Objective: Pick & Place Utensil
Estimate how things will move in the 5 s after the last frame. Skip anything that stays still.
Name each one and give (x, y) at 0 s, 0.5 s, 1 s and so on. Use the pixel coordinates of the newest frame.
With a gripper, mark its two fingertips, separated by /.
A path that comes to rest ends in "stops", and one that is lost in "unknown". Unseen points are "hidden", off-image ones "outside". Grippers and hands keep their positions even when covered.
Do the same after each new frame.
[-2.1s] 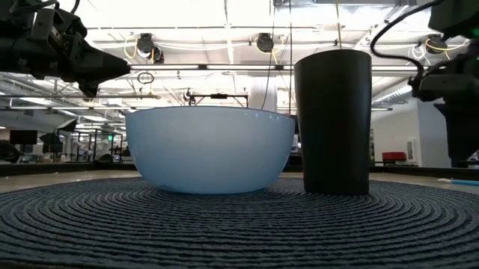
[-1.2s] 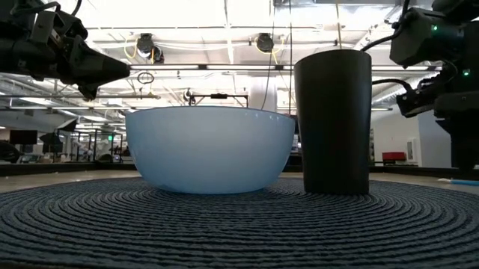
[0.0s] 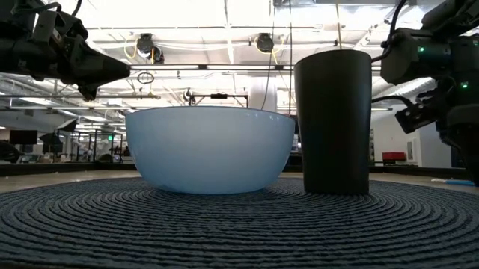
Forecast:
blue straw: (469, 182) (452, 184) (445, 185) (445, 185) (443, 185) (444, 183) (443, 181) (435, 170) (421, 150) (382, 109) (356, 68)
robot's right gripper: outside (413, 182)/(412, 183) (388, 176)/(389, 177) (401, 193)/(401, 194) (414, 198)/(414, 196) (423, 196)/(423, 195) (413, 192)/(414, 192) (384, 172)/(384, 172) (342, 124)/(342, 124) (322, 67)/(322, 67) (310, 6)/(310, 6)

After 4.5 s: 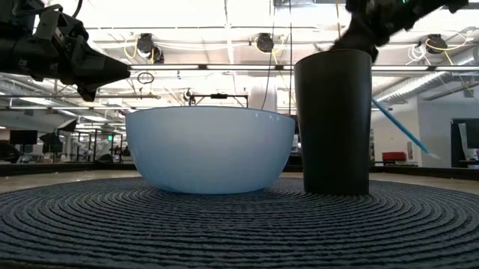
blue straw: (382, 109) (356, 68) (334, 27) (332, 6) (334, 6) (339, 11) (350, 19) (358, 36) (352, 48) (367, 55) (337, 60)
black cup: (335, 120) (335, 120) (335, 120) (335, 120) (335, 120) (335, 120) (335, 120) (335, 120) (335, 120) (373, 111) (339, 122)
robot's right gripper: (322, 67)/(322, 67) (310, 6)/(310, 6) outside outside outside outside outside outside outside outside outside

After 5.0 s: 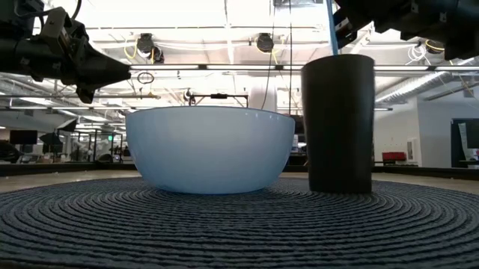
blue straw: (337, 60) (336, 60) (334, 61) (319, 69) (305, 75) stops
robot's left gripper: (130, 75)/(129, 69) (130, 75)/(129, 70) (130, 76)/(129, 70) (130, 76)/(129, 71) (130, 76)/(129, 71) (131, 68)/(130, 62) (130, 54)/(127, 49) (129, 54)/(124, 50) (131, 65)/(128, 62) (131, 69)/(128, 65) (131, 74)/(128, 72)
robot's right gripper: outside outside outside/(304, 10) (299, 36)/(292, 51) (301, 36)/(293, 51) (329, 9)/(321, 23) (344, 38)/(336, 45) (338, 68)/(332, 72) (350, 73)/(344, 78) (359, 56)/(353, 61) (371, 51)/(364, 56)

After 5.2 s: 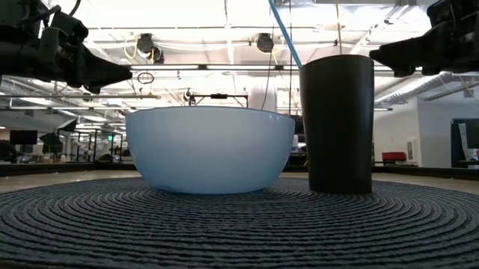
robot's left gripper: (132, 75)/(129, 72) (132, 75)/(129, 72) (132, 75)/(129, 72) (131, 74)/(129, 71) (129, 71)/(125, 69) (128, 63)/(124, 60) (111, 55)/(105, 52) (108, 48)/(101, 46) (106, 54)/(99, 53) (111, 59)/(105, 58) (106, 55)/(99, 53)
robot's right gripper: (376, 54)/(368, 59) (380, 53)/(371, 57) (380, 63)/(371, 68) (386, 76)/(374, 80) (386, 77)/(374, 81) (386, 81)/(374, 86) (386, 82)/(374, 86) (386, 81)/(374, 85) stops

